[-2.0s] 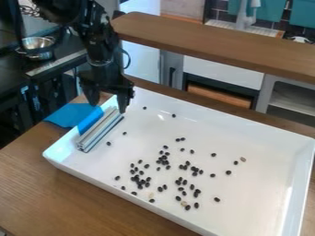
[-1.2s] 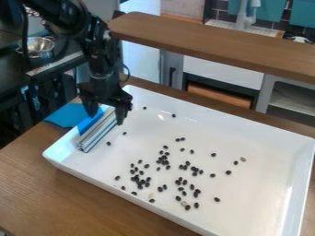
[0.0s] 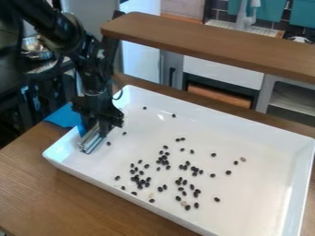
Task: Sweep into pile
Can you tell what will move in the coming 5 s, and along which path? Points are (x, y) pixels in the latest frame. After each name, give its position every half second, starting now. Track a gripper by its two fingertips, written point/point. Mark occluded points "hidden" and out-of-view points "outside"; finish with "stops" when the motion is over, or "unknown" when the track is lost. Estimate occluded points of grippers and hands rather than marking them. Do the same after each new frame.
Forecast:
silver aluminium bar: (99, 131) (98, 139) (103, 143) (114, 155) (128, 166) (152, 179) (184, 197) (210, 209) (218, 200) (225, 191) (185, 146)
black beans: (170, 171) (170, 171) (170, 171) (170, 171) (173, 173) (182, 177) (199, 190) (220, 201) (235, 202) (250, 203) (253, 203)
black robot gripper: (89, 131)/(103, 137) (88, 138)/(101, 145) (94, 143)/(107, 149) (103, 154)/(117, 161) (118, 164)/(133, 172) (142, 176)/(158, 185) (174, 194)/(192, 203) (199, 207)/(218, 216) (205, 200)/(225, 208) (212, 193)/(232, 200) (172, 147)/(190, 154)

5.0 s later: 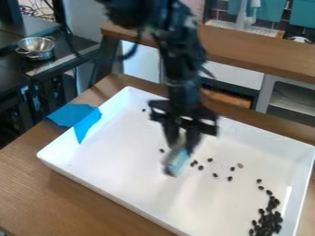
silver aluminium bar: (185, 146) (136, 116) (124, 110) (120, 116) (120, 118) (126, 121) (128, 123) (147, 129) (161, 135) (183, 155) (213, 175)
black beans: (253, 203) (253, 203) (253, 203) (253, 203) (253, 203) (253, 203) (253, 203) (253, 203) (253, 203) (254, 204) (258, 206)
black robot gripper: (172, 147)/(190, 154) (126, 117)/(141, 122) (114, 111)/(128, 117) (110, 117)/(124, 121) (110, 119)/(124, 125) (115, 122)/(129, 128) (118, 124)/(131, 130) (137, 129)/(151, 136) (152, 136)/(164, 143) (174, 155)/(188, 164) (201, 175)/(218, 185)

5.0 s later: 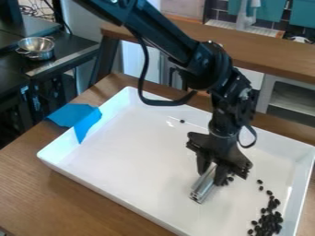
silver aluminium bar: (213, 175) (230, 184) (247, 192) (183, 151) (148, 125) (151, 130) (164, 137) (182, 146) (197, 155) (214, 167) (236, 185)
black beans: (258, 206) (262, 209) (265, 212) stops
black robot gripper: (201, 175)/(218, 185) (218, 182)/(235, 193) (234, 189)/(253, 200) (172, 151)/(187, 159) (138, 125)/(152, 132) (141, 131)/(155, 137) (155, 138)/(169, 145) (172, 147)/(186, 154) (188, 156)/(202, 165) (205, 167)/(219, 176) (225, 182)/(239, 193)

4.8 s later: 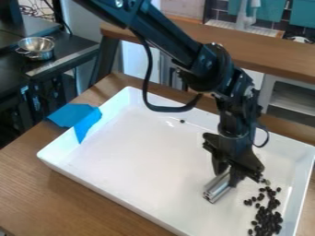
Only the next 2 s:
silver aluminium bar: (228, 178) (246, 196) (206, 167) (164, 146) (139, 134)
black robot gripper: (219, 176)/(232, 187) (235, 191)/(250, 204) (194, 164)/(208, 175) (154, 146)/(168, 153) (130, 134)/(144, 140)

